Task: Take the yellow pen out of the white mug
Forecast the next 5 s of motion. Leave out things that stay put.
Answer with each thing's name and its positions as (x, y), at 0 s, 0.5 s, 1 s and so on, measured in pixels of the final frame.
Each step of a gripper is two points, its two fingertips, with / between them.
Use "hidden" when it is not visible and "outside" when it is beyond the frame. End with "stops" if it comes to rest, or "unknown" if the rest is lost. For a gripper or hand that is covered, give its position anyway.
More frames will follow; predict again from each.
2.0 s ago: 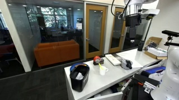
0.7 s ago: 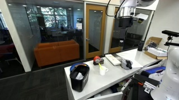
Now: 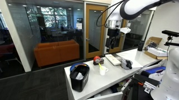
gripper: (112, 48)/(108, 51) (106, 51)/(102, 54) (103, 50)/(98, 52) (103, 50)/(98, 52) (102, 49)/(97, 51) (100, 51)/(95, 53) (102, 55)/(97, 58) (103, 58)/(98, 61) (103, 60)/(98, 63) (102, 61)/(98, 65) (102, 63)/(98, 66)

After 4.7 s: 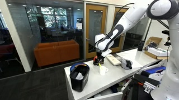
yellow pen: (102, 68) (102, 68) (102, 68) (102, 68) (101, 66) (101, 63) (100, 60) (102, 58) (106, 58) (109, 62) (111, 65)
gripper: (102, 62)/(98, 65) (102, 63)/(98, 66) (102, 63)/(98, 66) (101, 64)/(99, 66) (100, 65)/(100, 65) (99, 63)/(99, 63) (98, 56)/(98, 56) (101, 53)/(100, 54) (105, 53)/(104, 53) (108, 57)/(107, 58) (110, 61)/(109, 62)

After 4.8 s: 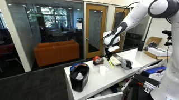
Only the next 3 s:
yellow pen: (111, 64) (111, 66) (111, 68) (111, 69) stops
gripper: (109, 60)/(108, 60) (110, 63)/(109, 63) (109, 64)/(108, 65) (109, 65)/(108, 65) (109, 63)/(106, 65) (107, 55)/(102, 58) (107, 51)/(102, 53)

